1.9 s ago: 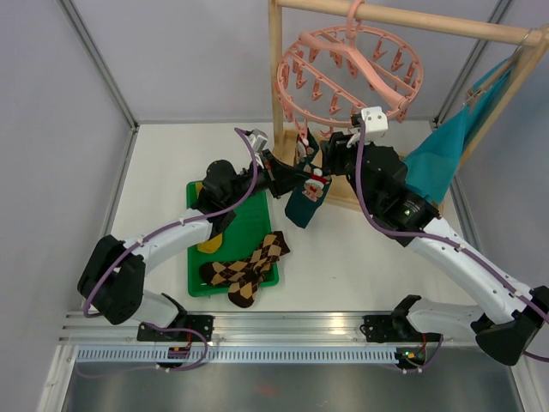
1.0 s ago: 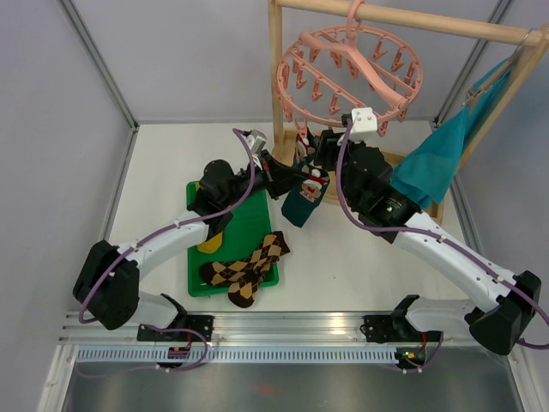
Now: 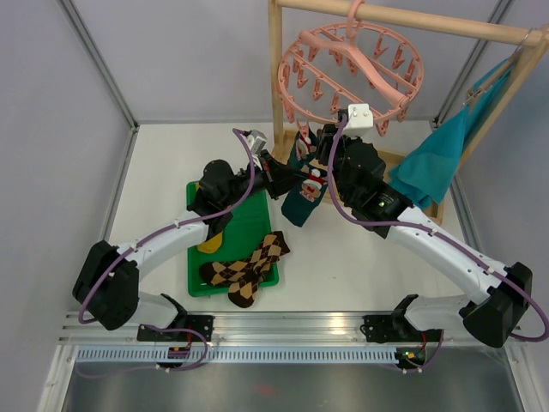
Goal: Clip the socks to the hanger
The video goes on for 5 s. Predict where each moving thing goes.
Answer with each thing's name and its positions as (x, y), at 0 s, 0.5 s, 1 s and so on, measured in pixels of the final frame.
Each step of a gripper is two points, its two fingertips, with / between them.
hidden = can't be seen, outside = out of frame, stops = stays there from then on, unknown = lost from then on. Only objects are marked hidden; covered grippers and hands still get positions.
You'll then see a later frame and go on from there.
dark teal Christmas sock: (305, 197) (307, 194) (316, 185) (318, 183) (316, 183) (315, 183) (314, 183) (313, 183) (310, 180) stops
robot's left gripper: (308, 174)/(308, 174) (312, 168)/(312, 168) (323, 159)/(323, 159) (325, 156)/(325, 156) (322, 154)/(322, 154) (319, 162)/(319, 162) (319, 158)/(319, 158) (319, 157)/(319, 157) (313, 153)/(313, 153) (312, 148)/(312, 148) (312, 147)/(312, 147)

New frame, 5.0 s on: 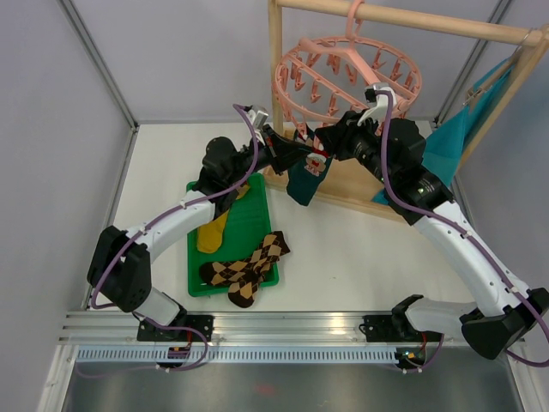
dark teal Christmas sock: (309, 177) (308, 176) (307, 175) (309, 176) (311, 179) (323, 163) (323, 166) (324, 168) stops
robot's left gripper: (312, 147)/(312, 147) (312, 146)/(312, 146) (312, 146)/(312, 146) (312, 146)/(312, 146) (312, 147)/(313, 148) (279, 149)/(290, 153) (239, 212)/(252, 212) (256, 231)/(270, 235) (261, 227)/(277, 234) (271, 243)/(284, 257) (269, 240)/(277, 254)
robot's right gripper: (318, 130)/(325, 129) (316, 130)/(323, 129) (316, 130)/(323, 129) (316, 129)/(323, 128) (309, 131)/(329, 128) (322, 138)/(344, 134) (338, 170)/(361, 164) (341, 176)/(366, 171) (350, 181)/(376, 177) stops

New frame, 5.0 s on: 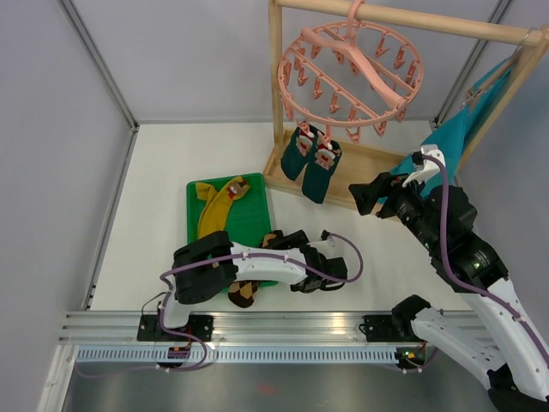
brown argyle sock: (246, 263) (246, 263) (246, 262) (247, 261) (247, 260) (249, 259) (255, 253) (274, 224) (304, 229) (329, 217) (324, 185)
robot's left gripper: (270, 240)/(278, 254) (271, 239)/(279, 253) (278, 240)/(287, 254) (274, 238)/(283, 252) (273, 239)/(279, 247) (275, 240)/(277, 242) (271, 231)/(271, 231) (280, 210)/(280, 210) (316, 209)/(316, 209) (344, 197)/(344, 197) (335, 160)/(335, 160)
robot's right gripper: (351, 185)/(377, 180) (352, 185)/(378, 181) (352, 186)/(378, 181) (352, 186)/(378, 181) (352, 186)/(378, 181) (352, 186)/(377, 182) (349, 186)/(374, 182) (348, 159)/(375, 155) (354, 136)/(385, 133) (366, 151)/(397, 146) (366, 139)/(395, 134)

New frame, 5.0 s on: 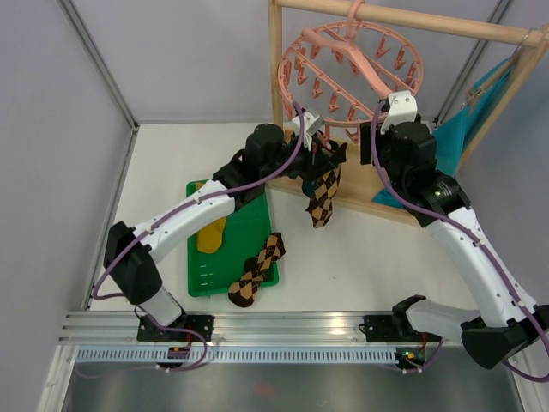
dark teal Christmas sock: (320, 167) (319, 143) (312, 148) (312, 147) (309, 150) (304, 151) (301, 149) (301, 149) (300, 150) (298, 155) (298, 157)
dark teal Christmas sock: (297, 150) (286, 143) (278, 145) (280, 139) (280, 137) (280, 136) (280, 136) (280, 136) stops
brown argyle sock: (325, 188) (313, 151) (306, 153) (303, 150) (303, 150) (303, 150) (303, 149) (303, 149) (302, 151) (294, 176) (308, 189)
robot's left gripper: (336, 163)/(336, 163) (322, 126)/(322, 126) (313, 123)/(313, 123) (310, 121)/(310, 121) (311, 121)/(311, 121) (310, 121)/(310, 121) (311, 121)/(311, 121) (311, 120)/(311, 120) (312, 122)/(312, 122) (302, 157)/(302, 157) (317, 173)/(317, 173)
robot's right gripper: (366, 140)/(395, 135) (365, 132)/(394, 126) (351, 129)/(379, 123) (351, 129)/(374, 124) (349, 127)/(370, 122) (348, 126)/(368, 122) (345, 128)/(364, 123) (348, 126)/(360, 123) (348, 126)/(358, 124) (346, 127)/(355, 126) (342, 128)/(350, 127)

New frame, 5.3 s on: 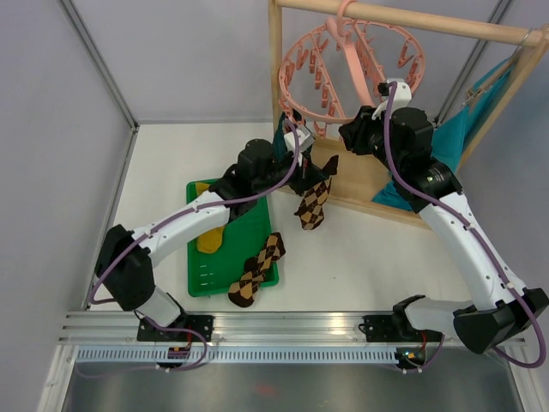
brown argyle sock: (317, 197) (323, 183) (327, 179) (328, 176) (329, 174) (331, 173) (327, 172) (329, 173) (329, 175) (332, 179) (332, 179)
robot's left gripper: (328, 174)/(328, 174) (336, 157)/(336, 157) (338, 157)/(338, 157) (339, 157)/(339, 157) (340, 154)/(340, 154) (341, 152)/(341, 152) (335, 153)/(335, 153) (337, 153)/(337, 153) (338, 155)/(338, 155) (341, 158)/(341, 158) (341, 159)/(341, 159)

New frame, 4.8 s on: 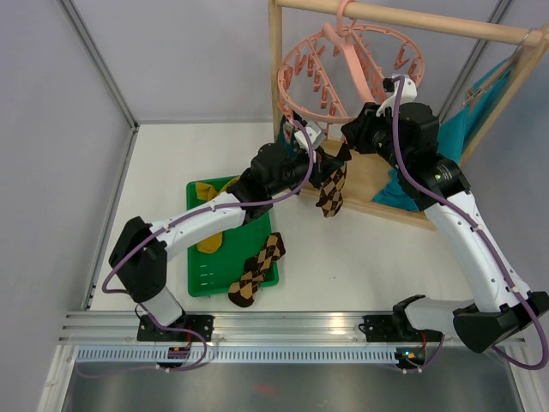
dark teal Christmas sock: (298, 161) (298, 160) (298, 160) (298, 160) (298, 160) (298, 160) (298, 160) (295, 160) (286, 155) (277, 136) (274, 120)
dark teal Christmas sock: (286, 140) (286, 138) (286, 138) (286, 138) (286, 138) (286, 138) (286, 138) (286, 137) (289, 132) (295, 125) (287, 107)
brown argyle sock: (334, 183) (331, 175) (332, 176) (332, 177) (333, 176) (333, 174) (337, 176) (324, 168) (303, 159) (287, 147) (282, 141)
robot's left gripper: (343, 161)/(343, 161) (341, 158)/(341, 158) (341, 158)/(341, 158) (342, 159)/(342, 159) (342, 157)/(342, 157) (343, 155)/(343, 155) (344, 152)/(344, 152) (337, 145)/(337, 145) (309, 133)/(309, 133) (284, 111)/(284, 111) (282, 111)/(282, 111)
robot's right gripper: (345, 127)/(352, 127) (345, 127)/(353, 127) (345, 127)/(353, 127) (346, 127)/(353, 127) (346, 127)/(354, 127) (346, 127)/(354, 127) (346, 127)/(354, 127) (337, 126)/(360, 126) (351, 125)/(375, 123) (348, 138)/(371, 136) (345, 145)/(366, 143)

